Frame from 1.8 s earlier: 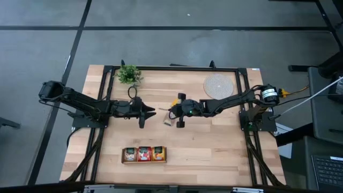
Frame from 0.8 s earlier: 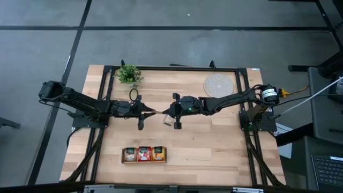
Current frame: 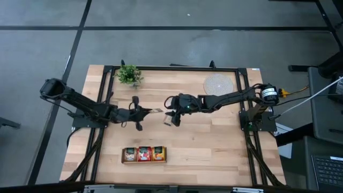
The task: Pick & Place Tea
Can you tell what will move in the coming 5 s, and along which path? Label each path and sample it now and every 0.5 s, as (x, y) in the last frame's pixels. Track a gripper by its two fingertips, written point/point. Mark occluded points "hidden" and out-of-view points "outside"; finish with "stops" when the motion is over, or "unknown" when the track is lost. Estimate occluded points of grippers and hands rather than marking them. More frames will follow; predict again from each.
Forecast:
grey tea bag: (156, 111) (152, 104) (153, 102) (155, 102) (156, 104) (159, 106) (165, 110) (161, 114) (157, 110) (157, 112) (158, 114)
robot's left gripper: (153, 110)/(153, 111) (148, 103)/(148, 103) (149, 101)/(149, 101) (152, 100)/(152, 101) (152, 99)/(153, 100) (154, 106)/(154, 107) (155, 107)/(156, 109) (158, 104)/(159, 108) (159, 103)/(159, 106) (160, 104)/(160, 107) (163, 108)/(163, 110)
robot's right gripper: (166, 113)/(167, 108) (161, 111)/(162, 107) (161, 105)/(162, 102) (160, 102)/(161, 100) (161, 102)/(161, 102) (164, 105)/(164, 105) (170, 110)/(170, 110) (166, 113)/(166, 113) (162, 110)/(162, 110) (162, 112)/(162, 112) (164, 113)/(164, 113)

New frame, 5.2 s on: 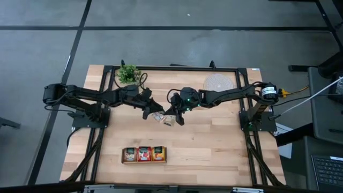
grey tea bag: (159, 115) (159, 115) (159, 115) (148, 130) (137, 145) (130, 153) stops
robot's left gripper: (163, 108)/(163, 110) (162, 108)/(162, 109) (161, 111)/(161, 111) (152, 126)/(152, 126) (137, 143)/(137, 143) (133, 147)/(133, 147) (132, 145)/(132, 145) (131, 141)/(132, 144) (133, 142)/(132, 146) (132, 145)/(131, 149) (134, 143)/(133, 147)

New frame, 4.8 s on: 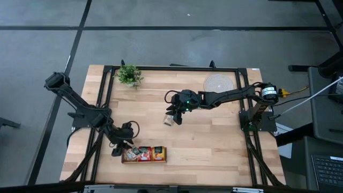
robot's left gripper: (134, 144)/(132, 148) (135, 146)/(134, 149) (134, 148)/(134, 148) (131, 150)/(131, 150) (128, 149)/(128, 149) (127, 147)/(127, 147) (127, 146)/(127, 146) (127, 144)/(128, 146) (126, 146)/(127, 148) (125, 148)/(126, 150) (126, 149)/(126, 150)

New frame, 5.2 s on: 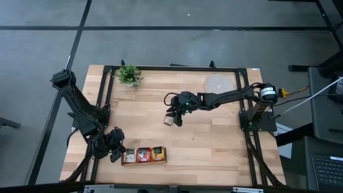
grey tea bag: (130, 155) (129, 158) (129, 158) (129, 158) (129, 158) (129, 158) (129, 158) (134, 155) (144, 149) (156, 139) (166, 132)
wooden box of tea bags: (144, 156) (143, 158) (143, 158) (143, 158) (143, 158) (143, 158) (143, 158) (148, 155) (158, 150) (169, 144) (177, 140)
robot's left gripper: (126, 149)/(126, 151) (123, 155)/(123, 155) (126, 151)/(126, 151) (126, 151)/(126, 151) (124, 156)/(124, 156) (127, 153)/(127, 153) (121, 166)/(121, 166) (121, 174)/(121, 174) (136, 161)/(136, 161) (150, 147)/(150, 147) (158, 137)/(158, 137)
robot's right gripper: (166, 115)/(167, 112) (166, 115)/(166, 111) (166, 115)/(166, 111) (166, 115)/(166, 111) (166, 115)/(166, 111) (163, 121)/(163, 117) (166, 130)/(165, 127) (179, 132)/(179, 130) (188, 132)/(188, 131) (203, 136)/(204, 135) (192, 143)/(193, 141)

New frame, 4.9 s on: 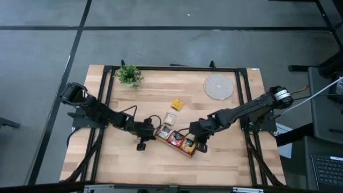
grey tea bag: (165, 132) (170, 128) (169, 128) (169, 123) (169, 120) (169, 120) (169, 120) (174, 120) (182, 122) (190, 127) (190, 127)
grey tea bag: (169, 119) (171, 116) (171, 116) (172, 112) (173, 109) stops
wooden box of tea bags: (176, 140) (179, 138) (178, 138) (180, 128) (182, 121) (182, 121) (183, 121) (186, 125) (191, 132) (193, 141) (193, 141)
robot's left gripper: (156, 140)/(156, 140) (162, 133)/(162, 133) (152, 139)/(152, 139) (151, 133)/(151, 133) (151, 129)/(151, 129) (160, 123)/(160, 123) (161, 120)/(161, 120) (164, 117)/(164, 118) (178, 117)/(178, 117) (177, 113)/(177, 113) (172, 111)/(173, 112)
robot's right gripper: (195, 142)/(195, 140) (183, 148)/(183, 146) (179, 157)/(179, 156) (186, 144)/(187, 142) (190, 134)/(191, 133) (206, 119)/(207, 118) (205, 110)/(205, 110) (201, 114)/(201, 114) (199, 130)/(200, 130) (202, 122)/(203, 122) (203, 118)/(205, 116)

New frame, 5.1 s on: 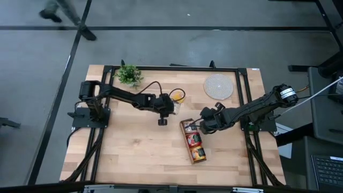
grey tea bag: (174, 107) (174, 108) (174, 109) (173, 113) (170, 114) (167, 114) (167, 113) (171, 114) stops
robot's left gripper: (172, 110)/(172, 112) (173, 105)/(171, 111) (173, 105)/(172, 111) (169, 113)/(168, 117) (168, 117)/(168, 117) (165, 114)/(165, 114) (164, 114)/(164, 114) (168, 116)/(168, 116) stops
robot's right gripper: (205, 117)/(207, 114) (203, 119)/(208, 113) (203, 121)/(208, 115) (203, 122)/(208, 116) (203, 122)/(208, 116) (203, 116)/(207, 110) (189, 114)/(190, 105) (183, 117)/(183, 107) (180, 117)/(180, 108) (177, 114)/(177, 109) (177, 113)/(177, 112)

